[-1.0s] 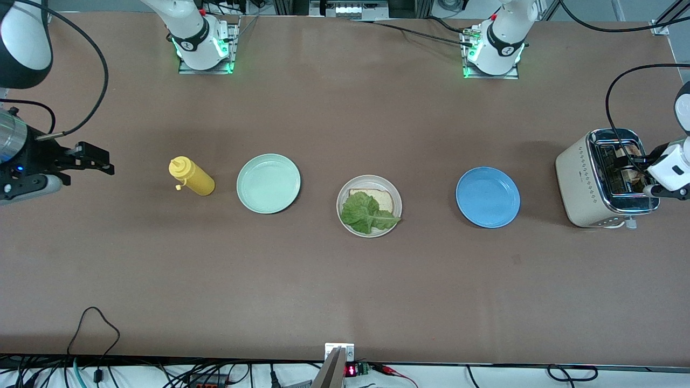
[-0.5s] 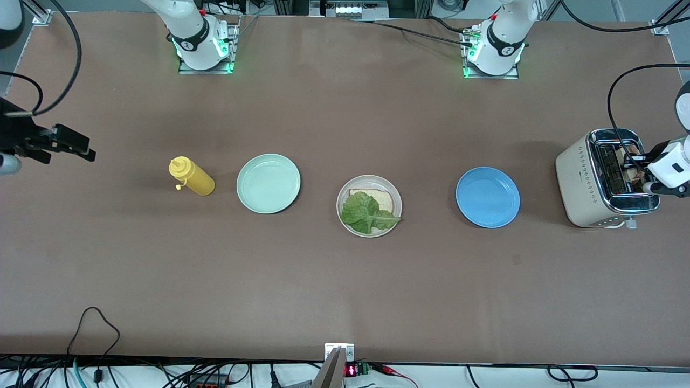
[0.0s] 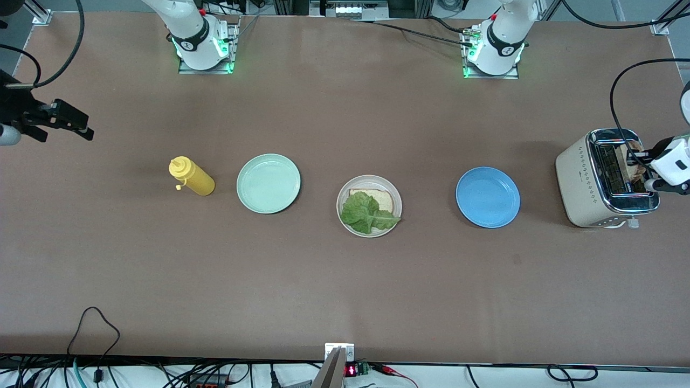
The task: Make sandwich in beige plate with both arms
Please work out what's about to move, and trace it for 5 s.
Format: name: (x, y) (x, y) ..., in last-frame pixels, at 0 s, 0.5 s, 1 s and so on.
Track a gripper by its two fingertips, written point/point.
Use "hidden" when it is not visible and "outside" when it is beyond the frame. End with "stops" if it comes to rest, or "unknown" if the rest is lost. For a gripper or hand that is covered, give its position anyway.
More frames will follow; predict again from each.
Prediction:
slice of toasted bread: (634, 158) (656, 148) (606, 149) (527, 154) (446, 175) (396, 208) (374, 205) stops
robot's left gripper: (630, 162)/(635, 162) (662, 147)/(666, 147) (638, 135)/(643, 136) (533, 147)/(536, 148) (453, 173)/(455, 173) (410, 210)/(411, 209) (388, 206)/(389, 207) (380, 203)/(381, 204) (383, 200)/(388, 208) (399, 195)/(408, 211) (428, 188)/(445, 207)

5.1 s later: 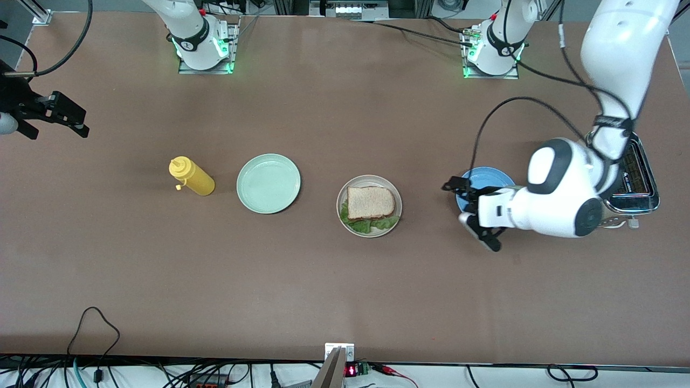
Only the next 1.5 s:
robot's left gripper: (443, 187)/(462, 206) (498, 174)/(526, 195) (545, 140)/(586, 159) (567, 129)/(616, 136)

